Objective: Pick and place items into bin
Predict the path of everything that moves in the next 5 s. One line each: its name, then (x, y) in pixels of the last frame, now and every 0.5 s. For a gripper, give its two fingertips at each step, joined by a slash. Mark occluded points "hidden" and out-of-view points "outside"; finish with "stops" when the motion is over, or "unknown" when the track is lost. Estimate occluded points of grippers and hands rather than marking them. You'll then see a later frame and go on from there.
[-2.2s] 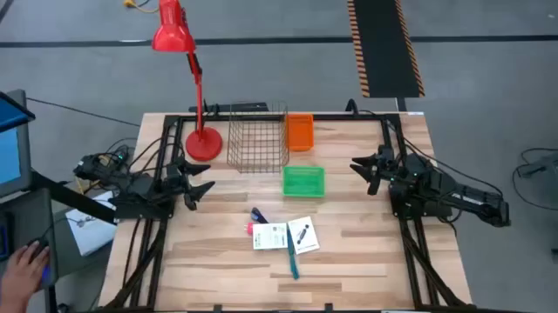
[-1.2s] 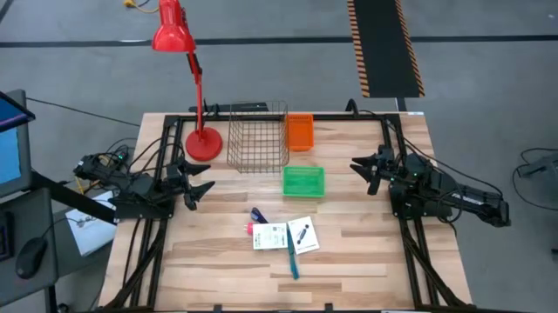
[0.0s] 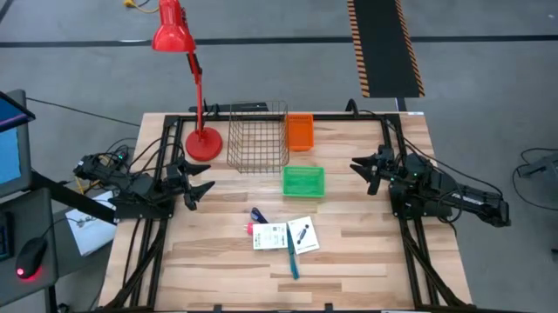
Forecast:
robot's right gripper: (349, 165)/(351, 159) (349, 165)/(351, 159) (350, 162)/(351, 158) (345, 181)/(343, 173) (311, 202)/(311, 199) (304, 220)/(304, 219) (295, 245)/(298, 243) (283, 244)/(290, 244) (276, 246)/(282, 244) (270, 254)/(273, 244) (286, 250)/(289, 243)

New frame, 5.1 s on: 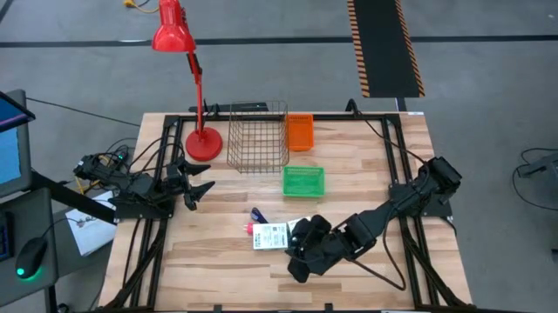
robot's right gripper: (285, 250)/(288, 244) (285, 251)/(290, 251) (269, 261)/(278, 264) (272, 251)/(283, 255) (275, 248)/(286, 252) (301, 245)/(312, 241) (330, 266)/(338, 258) (303, 270)/(308, 268) (278, 260)/(287, 260) (273, 255)/(283, 257) (269, 260)/(279, 263)

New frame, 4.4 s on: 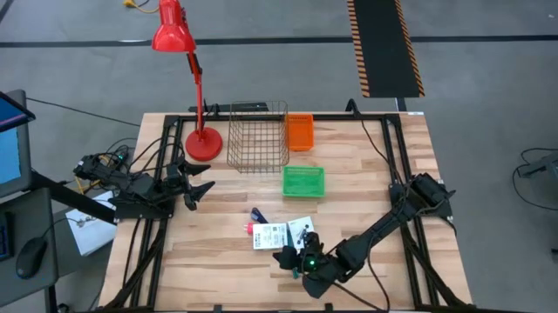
robot's right gripper: (273, 254)/(283, 257) (270, 259)/(281, 263) (268, 259)/(279, 262) (268, 250)/(280, 254) (269, 248)/(280, 252) (269, 258)/(282, 253) (281, 252)/(288, 235) (290, 253)/(296, 236) (292, 253)/(296, 237) (286, 259)/(287, 243) (281, 260)/(280, 244)

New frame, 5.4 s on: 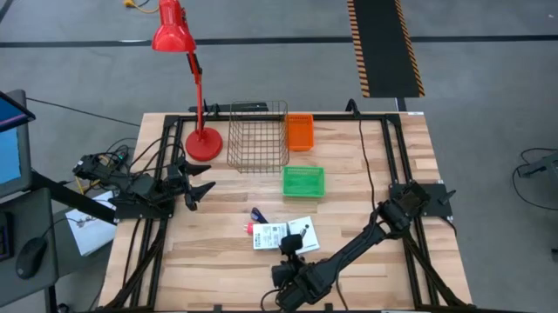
white box with printed label: (270, 236) (270, 236) (270, 236) (270, 236) (269, 236) (269, 235) (269, 232) (270, 230) (276, 211) (278, 191) (289, 174)
pink charger: (252, 229) (252, 229) (252, 229) (252, 229) (252, 229) (252, 229) (246, 230) (238, 232) stops
robot's right gripper: (281, 260)/(279, 245) (278, 253)/(277, 239) (278, 253)/(277, 238) (280, 252)/(278, 238) (279, 247)/(278, 234) (277, 243)/(277, 230) (278, 241)/(278, 237) (282, 233)/(282, 231) (288, 217)/(288, 215) (291, 198)/(291, 196) (301, 180)/(302, 178)

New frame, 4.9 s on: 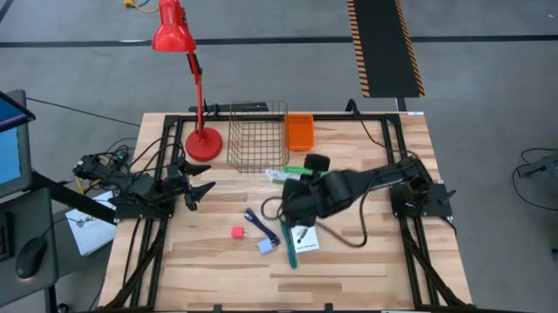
white box with printed label: (283, 177) (313, 166) hidden hidden hidden hidden hidden hidden (306, 186) stops
robot's right gripper: (299, 184)/(300, 182) (326, 169)/(327, 167) (329, 186)/(329, 184) (319, 191)/(319, 189) (316, 185)/(316, 183) (316, 183)/(316, 181) (316, 184)/(316, 180) (316, 185)/(316, 179) (311, 185)/(313, 174) (314, 214)/(316, 204) (310, 240)/(311, 230)

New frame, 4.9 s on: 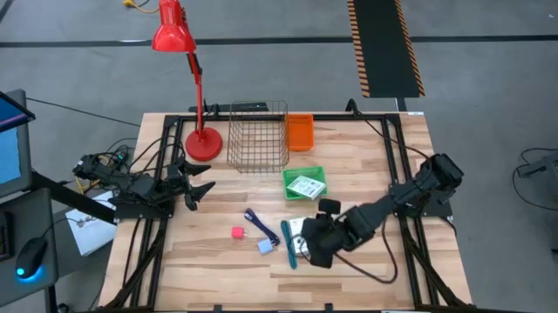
robot's right gripper: (309, 237)/(311, 227) (310, 251)/(310, 243) (308, 252)/(307, 243) (309, 254)/(308, 246) (309, 251)/(308, 247) (308, 248)/(308, 248) (309, 251)/(309, 251) (311, 251)/(311, 251) (307, 256)/(307, 245) (308, 250)/(308, 244) (311, 244)/(311, 244)

